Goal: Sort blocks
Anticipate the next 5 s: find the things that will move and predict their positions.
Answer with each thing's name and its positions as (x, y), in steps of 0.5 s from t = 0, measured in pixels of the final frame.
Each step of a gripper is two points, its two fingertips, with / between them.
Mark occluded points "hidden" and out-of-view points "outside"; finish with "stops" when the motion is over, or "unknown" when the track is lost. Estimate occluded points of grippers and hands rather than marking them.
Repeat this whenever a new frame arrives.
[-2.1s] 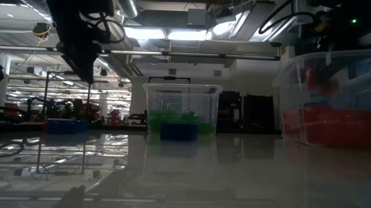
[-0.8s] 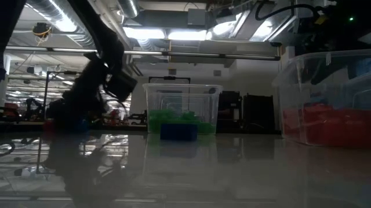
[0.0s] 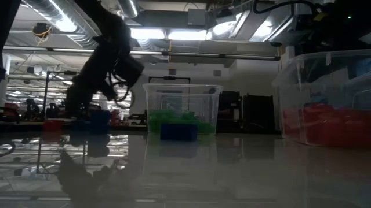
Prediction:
red block: (53, 125) (53, 125) (66, 127) (78, 128) (78, 128) (80, 128) (81, 126) (91, 107) (127, 50) (154, 4) (167, 3)
robot's left gripper: (72, 106)/(67, 112) (52, 110)/(49, 116) (53, 125)/(50, 129) (58, 121)/(50, 124) (90, 103)/(86, 107) (81, 121)/(75, 125) (85, 132)/(77, 135) (89, 114)/(87, 115) (134, 54)/(133, 50) (164, 0)/outside (180, 5)/outside
robot's right gripper: (308, 81)/(297, 75) (303, 79)/(293, 73) (304, 80)/(293, 73) (304, 80)/(293, 73) (303, 80)/(293, 73) (304, 80)/(293, 73) (302, 80)/(291, 73) (300, 66)/(288, 63) (240, 17)/(235, 17) outside outside

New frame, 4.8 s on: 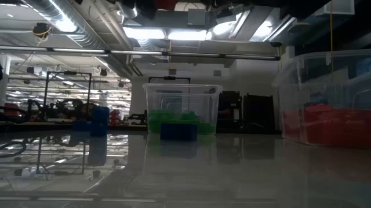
red block: (165, 2) (172, 3) (172, 4) (172, 5) (171, 6) (214, 8) (262, 58) (299, 110) (297, 115) stops
robot's left gripper: (175, 1)/outside (182, 2)/outside (182, 2)/outside (182, 5)/outside (183, 5)/outside (162, 15)/(155, 6) (135, 57)/(127, 48) (135, 60)/(127, 51) (128, 67)/(122, 58) (137, 81)/(132, 72) (142, 85)/(139, 77)
robot's right gripper: outside outside outside outside outside outside (275, 43)/(272, 43) (280, 55)/(276, 53) (210, 59)/(204, 54) (193, 94)/(192, 88) (189, 100)/(194, 93)

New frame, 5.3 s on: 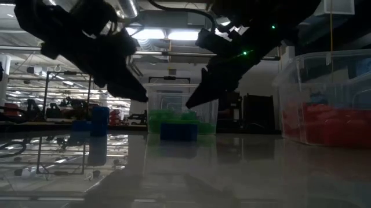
red block: hidden hidden hidden hidden hidden hidden hidden (3, 44) hidden (141, 20) (152, 69)
robot's left gripper: (147, 101)/(145, 95) (114, 96)/(109, 88) outside outside outside outside outside (2, 60)/outside outside (155, 25)/(149, 18) (158, 82)/(149, 76)
robot's right gripper: (188, 106)/(195, 98) (187, 106)/(193, 96) (191, 109)/(196, 98) (192, 109)/(197, 97) (192, 109)/(198, 97) (192, 109)/(198, 96) (193, 111)/(197, 98) (207, 86)/(198, 76) (190, 32)/(184, 25) (184, 22)/(179, 9) (187, 75)/(167, 37)

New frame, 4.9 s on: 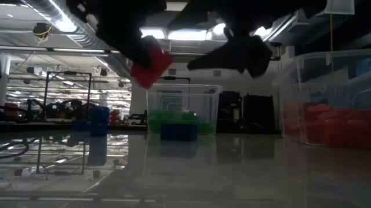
red block: (151, 66) (156, 80) (163, 75) (162, 74) (170, 55) (220, 5) (288, 34) (310, 74) (321, 110) stops
robot's left gripper: (158, 74)/(150, 68) (163, 89)/(153, 82) (170, 83)/(161, 76) (171, 83)/(161, 75) (162, 70)/(151, 58) (144, 50)/(135, 38) (137, 60)/(129, 47) (135, 62)/(127, 51) stops
robot's right gripper: (187, 65)/(169, 29) (176, 91)/(157, 50) (169, 84)/(157, 58) (168, 82)/(161, 67) (175, 63)/(169, 48) (229, 7)/outside (289, 35)/(286, 31) (311, 55)/(306, 51) (259, 13)/(254, 15) (187, 65)/(189, 67) (177, 112)/(185, 111)

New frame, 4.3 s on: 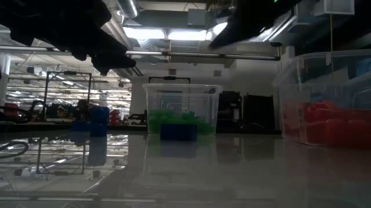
long blue block: (179, 132) (179, 132) (179, 132) (197, 101) (227, 49) hidden hidden hidden hidden hidden hidden
robot's left gripper: (135, 65)/(127, 53) (135, 65)/(127, 53) (135, 65)/(127, 53) (135, 65)/(127, 53) (135, 65)/(127, 52) (135, 64)/(127, 52) (137, 59)/(130, 45) (137, 59)/(130, 45) (136, 60)/(129, 47) (103, 89)/(109, 87) (94, 107)/(101, 108)
robot's right gripper: (212, 46)/(211, 46) (177, 96)/(182, 97) (176, 130)/(184, 126) (178, 138)/(184, 133) (200, 84)/(198, 84) outside outside outside (256, 20)/(245, 26) (194, 64)/(197, 60) (178, 99)/(182, 90)

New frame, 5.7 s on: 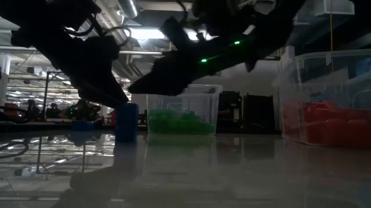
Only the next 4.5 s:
long blue block: (127, 122) (127, 122) (127, 122) (126, 122) (126, 122) (126, 122) (127, 122) (127, 122) (143, 101) (182, 48)
robot's left gripper: (123, 109)/(127, 103) (115, 96)/(116, 89) (113, 106)/(116, 101) stops
robot's right gripper: (131, 90)/(142, 84) (116, 100)/(127, 97) (114, 114)/(127, 109) (112, 108)/(125, 102) (107, 87)/(118, 84) (112, 101)/(125, 98) (116, 117)/(130, 108) (115, 124)/(129, 115) (113, 123)/(122, 116) (141, 77)/(141, 71)

